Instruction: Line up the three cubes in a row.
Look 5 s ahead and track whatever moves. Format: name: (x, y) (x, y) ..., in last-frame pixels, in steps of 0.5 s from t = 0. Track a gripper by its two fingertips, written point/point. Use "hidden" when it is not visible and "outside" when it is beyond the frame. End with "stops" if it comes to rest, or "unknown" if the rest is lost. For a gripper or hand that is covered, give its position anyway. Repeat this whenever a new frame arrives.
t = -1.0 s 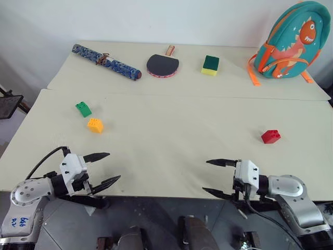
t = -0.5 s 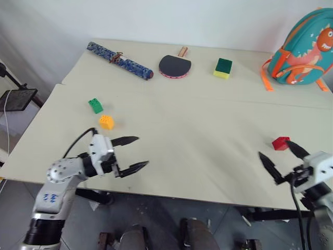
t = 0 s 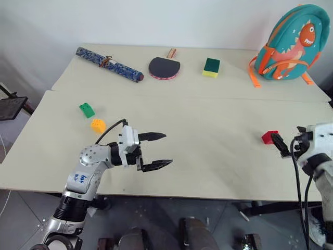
red toy brick: (271, 137) (253, 142) (230, 147) (211, 152) (212, 152) (212, 153) (213, 153) (213, 153) stops
green toy brick: (87, 110) (87, 110) (85, 110) (84, 110) (85, 110) (85, 110) (86, 109) (87, 109) (96, 112) (141, 129) (181, 151)
left gripper: (166, 135)/(173, 160) (159, 136)/(167, 160) (151, 136)/(159, 159) (132, 131)/(145, 152) (87, 115)/(106, 126) (57, 101)/(81, 104) (64, 103)/(87, 104) (72, 105)/(93, 104) (90, 111)/(102, 110) (137, 124)/(141, 131) (179, 145)/(179, 155)
right gripper: (297, 127)/(271, 133) (267, 131)/(249, 139) (230, 138)/(223, 151) (202, 137)/(202, 159) (213, 133)/(208, 157) (221, 130)/(213, 155) (218, 131)/(211, 156) (216, 132)/(208, 157) (218, 130)/(209, 155) (234, 136)/(224, 160) (244, 147)/(232, 170)

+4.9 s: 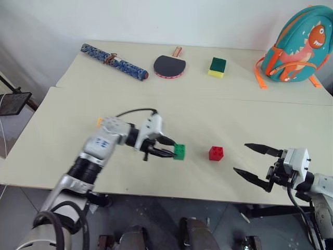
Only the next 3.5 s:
yellow toy brick: (104, 124) (103, 125) (103, 125) (103, 125) (102, 126) (110, 130) (130, 140) (149, 148)
left gripper: (177, 145)/(177, 155) (172, 142)/(175, 153) (115, 131)/(127, 147) (74, 136)/(93, 148) (79, 132)/(100, 135) (104, 127)/(122, 129) (127, 135)/(136, 143) (149, 142)/(151, 154)
right gripper: (244, 144)/(233, 167) (238, 152)/(226, 176) (217, 144)/(208, 171) (205, 142)/(198, 171) (204, 146)/(199, 175) (208, 149)/(204, 177) (219, 150)/(213, 177) (232, 149)/(225, 176)

